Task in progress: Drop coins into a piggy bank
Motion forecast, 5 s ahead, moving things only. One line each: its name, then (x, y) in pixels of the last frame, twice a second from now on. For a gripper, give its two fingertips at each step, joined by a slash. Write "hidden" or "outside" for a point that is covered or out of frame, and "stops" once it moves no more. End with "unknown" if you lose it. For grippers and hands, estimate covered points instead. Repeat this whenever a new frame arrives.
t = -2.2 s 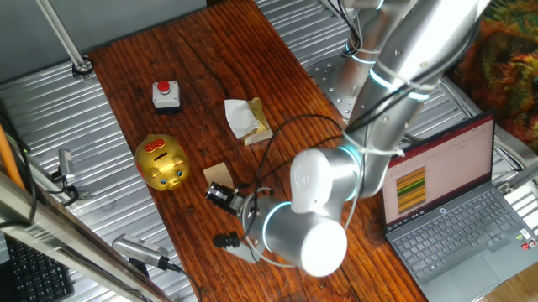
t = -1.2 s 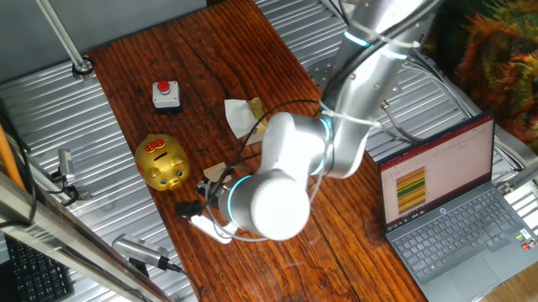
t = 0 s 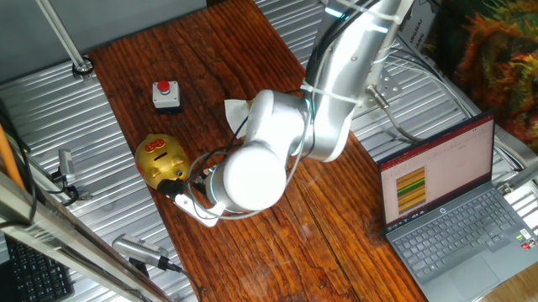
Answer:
small coin: hidden hidden hidden hidden hidden (219, 198) (219, 198) (215, 181) (199, 151) (182, 150) (176, 155)
gripper: (211, 195)/(211, 195) (211, 196)/(210, 196) (211, 196)/(211, 196) (211, 197)/(211, 197) (211, 198)/(211, 197) (210, 191)/(210, 191) (211, 191)/(210, 190) (206, 172)/(206, 172) (190, 143)/(189, 143) (168, 145)/(168, 145) (164, 149)/(163, 149)

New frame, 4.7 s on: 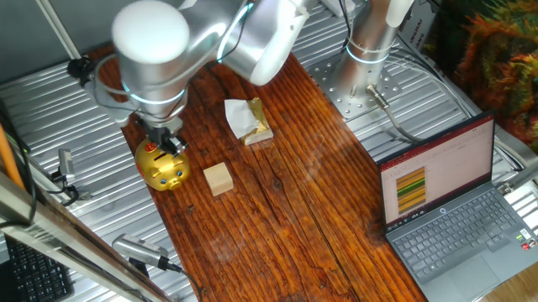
small coin: (177, 154) (175, 156) (171, 157) stops

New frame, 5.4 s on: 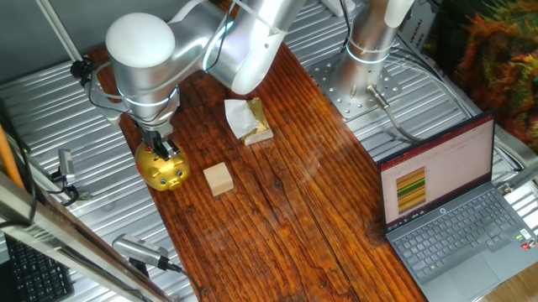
gripper: (161, 154)/(161, 154) (161, 154)/(161, 154) (162, 154)/(162, 153) (163, 153)/(163, 153) (163, 154)/(162, 153) (163, 154)/(161, 152) (165, 156)/(160, 150) (168, 150)/(164, 145) (198, 131)/(194, 126) (234, 116)/(229, 110) (250, 107)/(246, 102)

